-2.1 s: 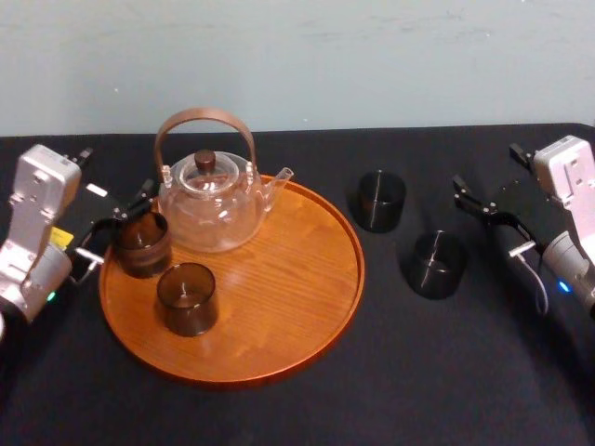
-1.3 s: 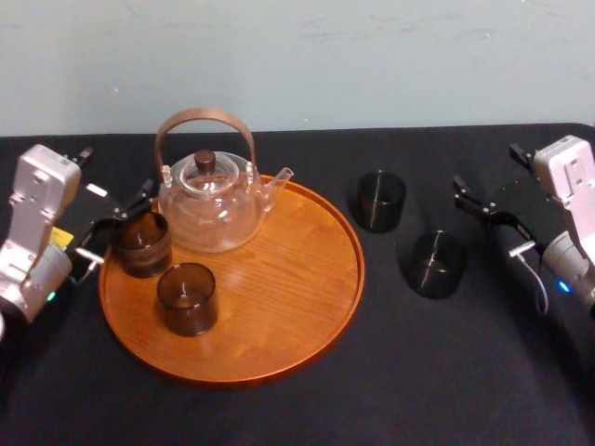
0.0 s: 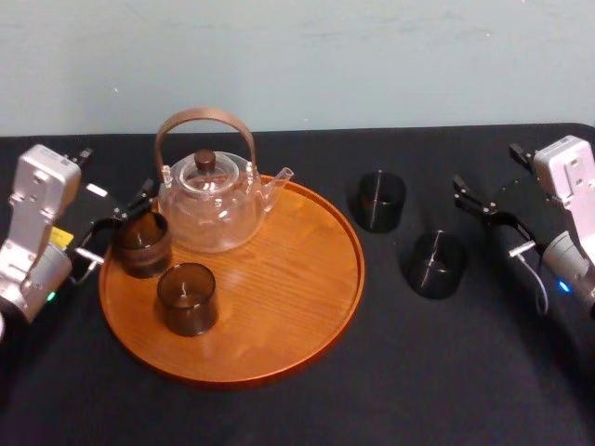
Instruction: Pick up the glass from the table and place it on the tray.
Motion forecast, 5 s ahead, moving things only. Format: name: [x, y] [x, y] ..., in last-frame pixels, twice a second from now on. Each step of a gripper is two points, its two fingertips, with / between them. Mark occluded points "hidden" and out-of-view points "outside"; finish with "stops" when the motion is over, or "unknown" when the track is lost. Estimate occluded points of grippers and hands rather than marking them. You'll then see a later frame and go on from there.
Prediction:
robot's right gripper: [459, 176]/[512, 149] [458, 179]/[509, 152] [467, 206]/[515, 176] [476, 246]/[518, 210] [473, 277]/[510, 237] [467, 285]/[502, 246] [456, 283]/[491, 250] [443, 278]/[478, 246] [428, 274]/[462, 242] [424, 270]/[459, 237] [426, 268]/[457, 239]

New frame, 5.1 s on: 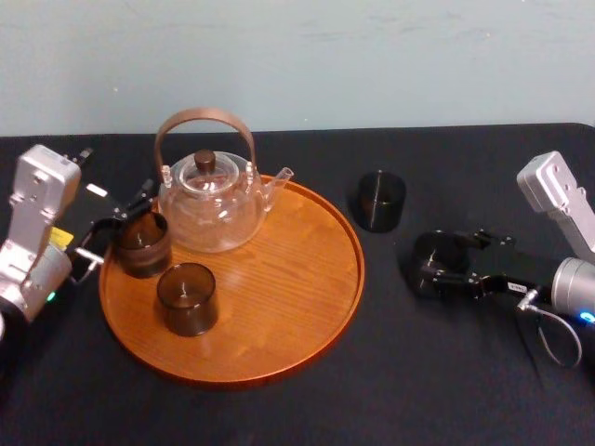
smoky glass cup: [437, 265] [426, 251] [415, 236] [387, 243] [346, 264] [305, 284] [286, 300] [284, 306] stops
robot's right gripper: [426, 268]/[457, 239] [426, 265]/[457, 236] [418, 242]/[447, 209] [369, 237]/[393, 199] [311, 257]/[331, 214] [286, 296]/[303, 251] [278, 312]/[295, 267] [278, 318]/[295, 274] [278, 321]/[297, 272] [278, 321]/[297, 271] [292, 315]/[310, 265]

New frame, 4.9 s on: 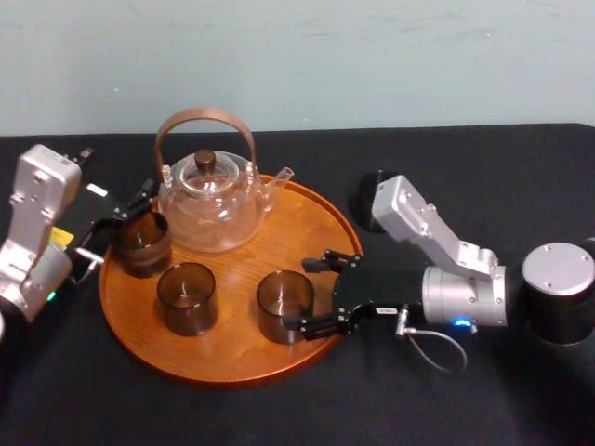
robot's right gripper: [286, 316]/[305, 266] [324, 319]/[341, 267] [370, 283]/[393, 236] [405, 246]/[439, 212] [415, 235]/[451, 208] [408, 223]/[444, 198] [393, 215]/[429, 191] [379, 211]/[415, 187] [372, 202]/[409, 179] [368, 202]/[405, 179] [363, 202]/[399, 179]

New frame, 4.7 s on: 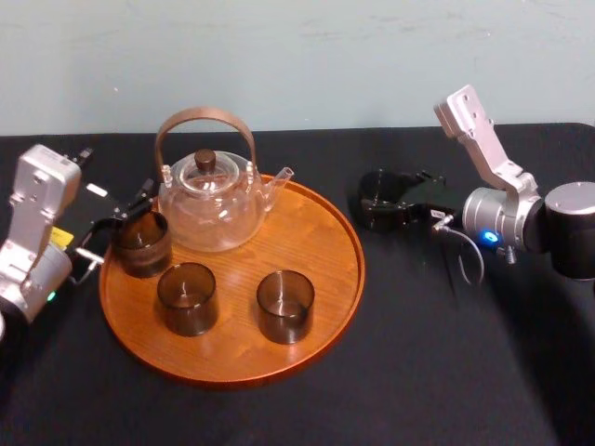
smoky glass cup: [380, 201] [380, 201] [380, 201] [383, 200] [390, 184] [366, 193] [333, 210] [312, 226] [311, 237] [310, 242] [307, 246]
robot's right gripper: [366, 202]/[402, 178] [363, 202]/[399, 178] [364, 201]/[397, 180] [365, 201]/[398, 180] [379, 185]/[412, 162] [343, 192]/[371, 161] [308, 214]/[332, 179] [299, 234]/[323, 198] [297, 246]/[320, 211] stops

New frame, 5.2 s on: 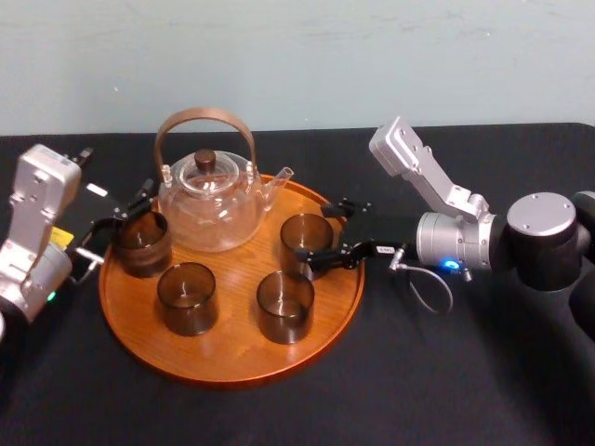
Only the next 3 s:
robot's right gripper: [297, 250]/[323, 211] [303, 248]/[328, 210] [336, 246]/[361, 205] [374, 226]/[403, 186] [405, 185]/[449, 154] [417, 205]/[462, 178] [415, 210]/[460, 184]

